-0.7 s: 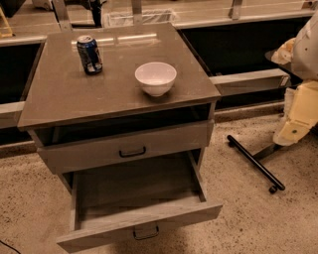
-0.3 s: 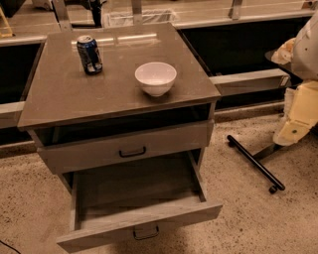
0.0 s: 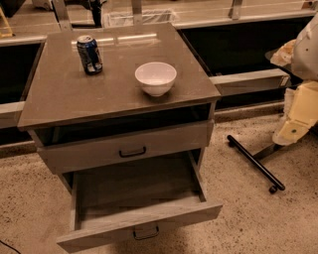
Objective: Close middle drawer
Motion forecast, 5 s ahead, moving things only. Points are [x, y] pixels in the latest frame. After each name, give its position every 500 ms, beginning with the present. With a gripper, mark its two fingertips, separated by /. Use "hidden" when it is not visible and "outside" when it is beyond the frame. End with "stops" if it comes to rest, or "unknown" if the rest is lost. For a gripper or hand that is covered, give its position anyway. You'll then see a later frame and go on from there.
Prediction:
gray wooden drawer with black handle: [138, 201] [138, 201] [138, 201] [138, 201] [138, 201] [138, 201] [138, 201] [138, 201] [138, 201] [138, 199] [137, 193]
robot gripper: [271, 61]/[275, 141] [235, 105]/[248, 176] [212, 139]/[232, 206] [194, 164]/[218, 229] [177, 178]/[195, 244] [165, 190]/[178, 252] [163, 198]/[177, 252] [164, 213]/[174, 252] [167, 239]/[168, 246] [167, 231]/[168, 245] [169, 214]/[171, 250]

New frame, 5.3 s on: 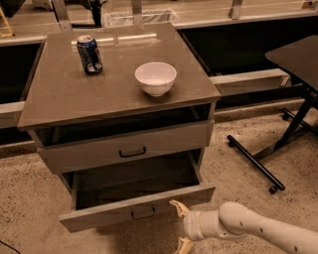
gray wooden drawer with black handle: [136, 189] [136, 185] [135, 185] [135, 185] [135, 185] [134, 178] [133, 174] stops
robot gripper: [170, 202]/[173, 252] [161, 203]/[163, 248] [155, 218]/[156, 236] [152, 215]/[153, 220] [151, 204]/[150, 212] [152, 187]/[150, 223] [153, 178]/[149, 226] [150, 176]/[145, 224] [149, 175]/[142, 222] [150, 174]/[141, 219] [150, 174]/[140, 218]

